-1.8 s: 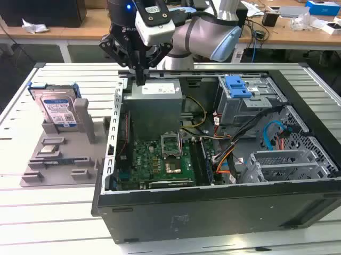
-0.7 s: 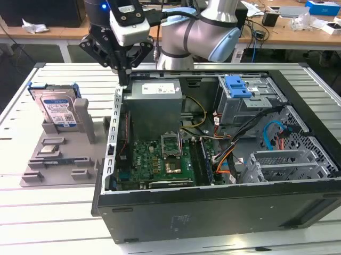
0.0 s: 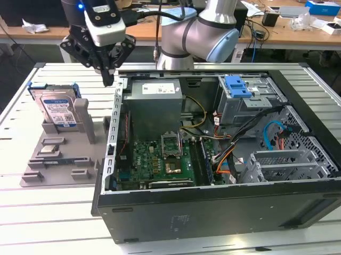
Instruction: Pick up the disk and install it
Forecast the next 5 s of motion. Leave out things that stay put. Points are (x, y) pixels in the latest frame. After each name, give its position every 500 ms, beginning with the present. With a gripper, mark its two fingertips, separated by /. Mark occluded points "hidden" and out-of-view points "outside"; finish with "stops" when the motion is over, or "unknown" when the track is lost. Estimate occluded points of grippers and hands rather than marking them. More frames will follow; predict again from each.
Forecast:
gripper: (111, 84)/(110, 84) (102, 84)/(102, 84) (93, 84)/(93, 84) (85, 84)/(85, 84) (73, 85)/(73, 85) (63, 85)/(62, 85) (51, 86)/(50, 86) (42, 87)/(42, 87) (34, 86)/(33, 86) (28, 85)/(27, 85) (26, 85)/(26, 85)

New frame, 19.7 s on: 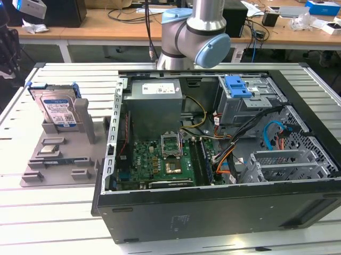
gripper: (20, 86)/(19, 86) (19, 86)/(19, 86) (20, 86)/(20, 86) (20, 86)/(20, 86) (21, 86)/(20, 86) (21, 86)/(20, 86) (21, 86)/(20, 86) (23, 83)/(18, 89) (23, 83)/(18, 89) (24, 82)/(19, 88) (28, 79)/(23, 84)

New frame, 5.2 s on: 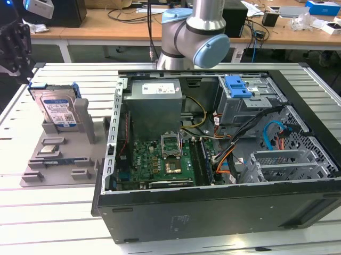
gripper: (29, 78)/(25, 83) (31, 77)/(27, 83) (33, 79)/(29, 84) (36, 79)/(32, 85) (38, 80)/(35, 85) (40, 80)/(37, 86) (41, 79)/(37, 86) (42, 76)/(35, 88) (43, 73)/(36, 86) (45, 75)/(38, 88) (47, 78)/(39, 91)

